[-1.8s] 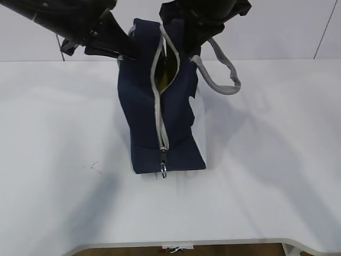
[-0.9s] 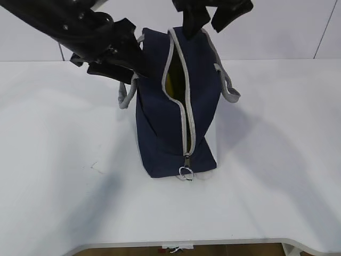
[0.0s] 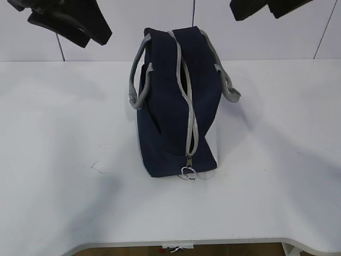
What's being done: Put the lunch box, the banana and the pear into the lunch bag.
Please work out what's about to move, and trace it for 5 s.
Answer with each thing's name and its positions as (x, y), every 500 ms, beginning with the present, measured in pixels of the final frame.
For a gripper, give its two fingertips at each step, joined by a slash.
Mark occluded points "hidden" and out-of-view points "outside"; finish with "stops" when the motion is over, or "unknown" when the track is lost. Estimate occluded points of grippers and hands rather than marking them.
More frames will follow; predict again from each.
robot's left gripper: (104, 42)/(121, 37) (84, 32)/(103, 29) (83, 30)/(102, 26) (85, 29)/(104, 25) (85, 29)/(104, 25) (82, 30)/(100, 27) stops
robot's right gripper: (230, 13)/(263, 11) (234, 84)/(262, 78) (248, 109)/(268, 99) (248, 120)/(269, 112) (227, 170)/(245, 155) (214, 180)/(232, 167) (199, 185)/(213, 176) (187, 190)/(200, 180) (181, 182)/(193, 172) (183, 183)/(193, 175) (184, 185)/(194, 178)

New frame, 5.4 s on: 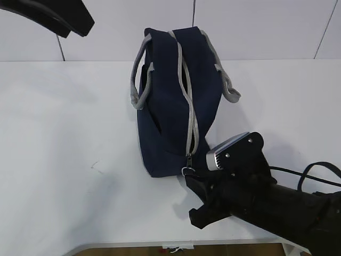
navy lunch bag: (180, 101) (180, 101) (179, 101) (173, 98) (167, 94) (162, 91) (159, 90) (156, 88) (155, 86) (155, 87) (150, 90)
robot's left gripper: (82, 30)/(99, 28) (82, 30)/(99, 28) (81, 31)/(98, 28) (88, 48)/(105, 47) (91, 54)/(106, 55) (86, 78)/(101, 80) (97, 79)/(110, 82) (108, 96)/(120, 99) (129, 78)/(140, 81) (142, 85)/(145, 86) (124, 90)/(124, 90)
robot's right gripper: (188, 182)/(195, 177) (191, 180)/(191, 180) (197, 174)/(198, 174) (203, 143)/(204, 143) (193, 84)/(194, 84) (159, 41)/(160, 41) (147, 50)/(148, 50) (144, 26)/(145, 26) (142, 23)/(143, 23) stops

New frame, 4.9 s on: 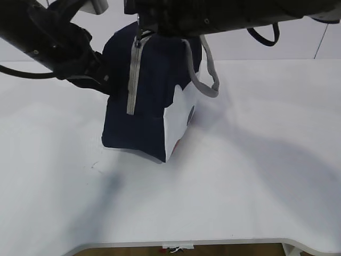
navy lunch bag: (152, 89) (142, 95) (137, 101) (133, 107) (131, 109) (127, 116) (126, 123) (126, 127) (125, 128) (121, 126) (119, 125)
robot's left gripper: (129, 89)/(129, 89) (111, 98)/(111, 98) (100, 109)/(100, 109) (88, 109)/(88, 109) (85, 111)/(85, 111) (82, 107)/(84, 109) (70, 75)/(85, 83) (113, 40)/(129, 42) (145, 49)/(162, 50) (149, 58)/(151, 58) (148, 57)/(149, 57)
robot's right gripper: (141, 23)/(142, 23) (142, 17)/(142, 17) (178, 11)/(179, 11) (190, 22)/(190, 22) (188, 36)/(189, 36) (180, 40)/(181, 40) (180, 46)/(180, 46) (180, 47)/(180, 47) (180, 47)/(180, 47) (179, 46)/(180, 46) (182, 49)/(182, 49)

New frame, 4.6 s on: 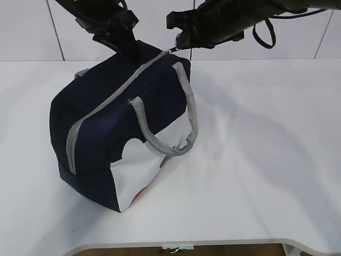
robot's left gripper: (149, 58)/(150, 58) (148, 57)/(149, 57) (148, 55)/(149, 55) (146, 52)/(147, 52) (145, 55)/(146, 55) (144, 57)/(149, 58) (127, 43)/(141, 46) (56, 25)/(72, 30) outside outside outside
robot's right gripper: (179, 45)/(180, 45) (183, 50)/(184, 50) (191, 80)/(191, 80) (190, 85)/(191, 85) (187, 82)/(190, 83) (176, 57)/(193, 59) (200, 37)/(219, 35) (252, 38)/(276, 33) (336, 39)/outside outside outside

